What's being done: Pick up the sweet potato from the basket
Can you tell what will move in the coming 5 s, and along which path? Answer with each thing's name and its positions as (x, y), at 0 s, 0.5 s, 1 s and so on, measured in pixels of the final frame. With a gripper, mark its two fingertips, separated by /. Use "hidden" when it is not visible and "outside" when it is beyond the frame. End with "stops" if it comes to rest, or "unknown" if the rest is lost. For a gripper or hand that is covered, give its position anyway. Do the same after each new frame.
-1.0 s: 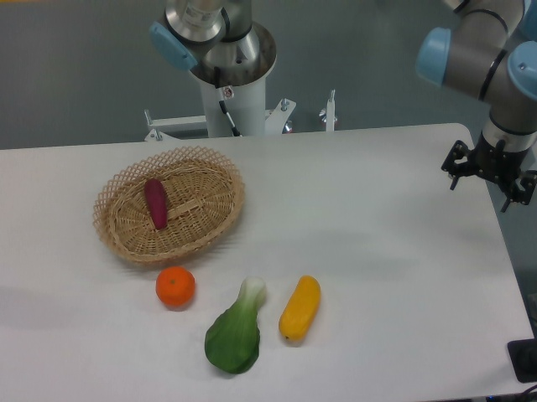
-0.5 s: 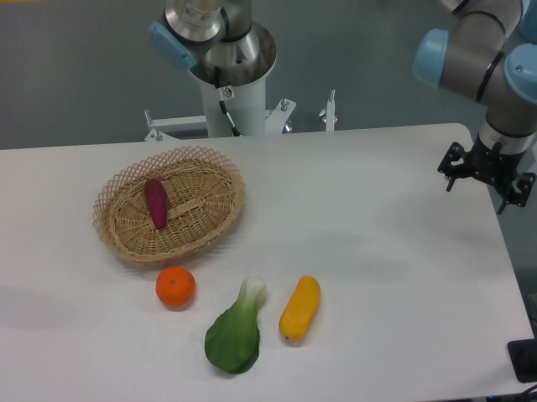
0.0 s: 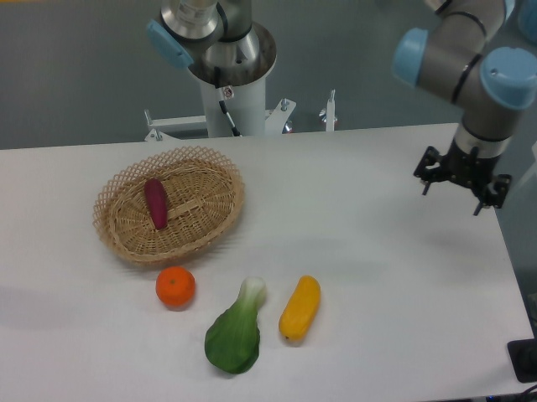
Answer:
purple sweet potato: (156, 203) (156, 203) (156, 203) (156, 203) (156, 203) (156, 203) (171, 205) (216, 208) (262, 211) (354, 196) (434, 191)
gripper: (479, 209)/(432, 190) (406, 216)/(359, 200) (289, 221)/(244, 206) (205, 202)/(162, 190) (182, 202)/(140, 194) (179, 208)/(138, 201) (167, 211)/(149, 209) (166, 216)/(156, 215) (244, 223)/(233, 223) (362, 198)/(351, 198) (441, 199)/(432, 199)

